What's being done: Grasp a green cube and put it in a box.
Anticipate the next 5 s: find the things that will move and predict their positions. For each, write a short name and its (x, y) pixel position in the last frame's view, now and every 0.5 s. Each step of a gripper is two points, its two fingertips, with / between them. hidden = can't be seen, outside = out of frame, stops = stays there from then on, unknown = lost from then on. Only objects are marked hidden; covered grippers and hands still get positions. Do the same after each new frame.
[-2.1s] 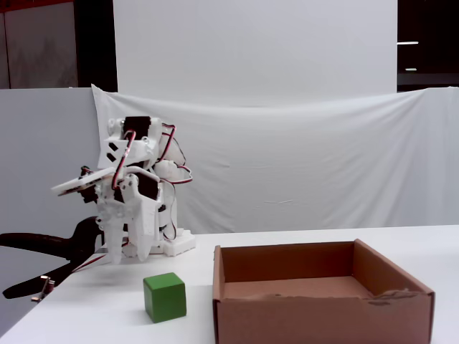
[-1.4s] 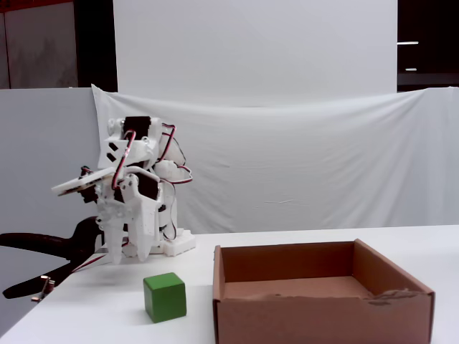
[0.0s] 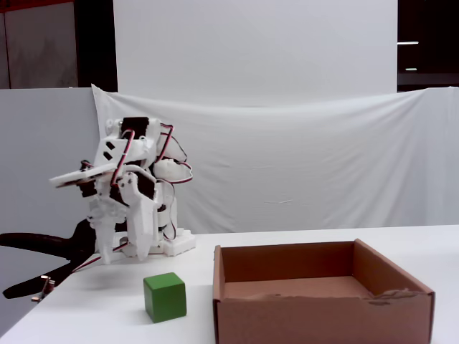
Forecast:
gripper: (108, 263)/(141, 259) (115, 267)/(156, 263) (122, 272)/(170, 266) (129, 275)/(182, 269) (133, 275)/(186, 268) (131, 285)/(187, 277) (131, 300)/(189, 291) (139, 303)/(196, 293) (140, 303)/(189, 296) (141, 303)/(186, 297) (142, 303)/(183, 298)

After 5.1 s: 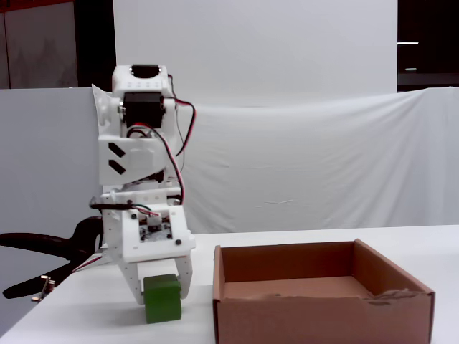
green cube: (162, 298) (195, 274) (228, 250) (258, 246) (279, 270) (278, 277) stops
gripper: (142, 303)/(182, 298) (176, 279)/(215, 272) (209, 256)/(247, 245) (241, 252)/(276, 241) (263, 276)/(294, 265) (261, 284)/(293, 272) (236, 236)/(274, 227) (154, 229)/(191, 224) (126, 255)/(158, 252) (123, 262)/(153, 260) (122, 263)/(152, 261)

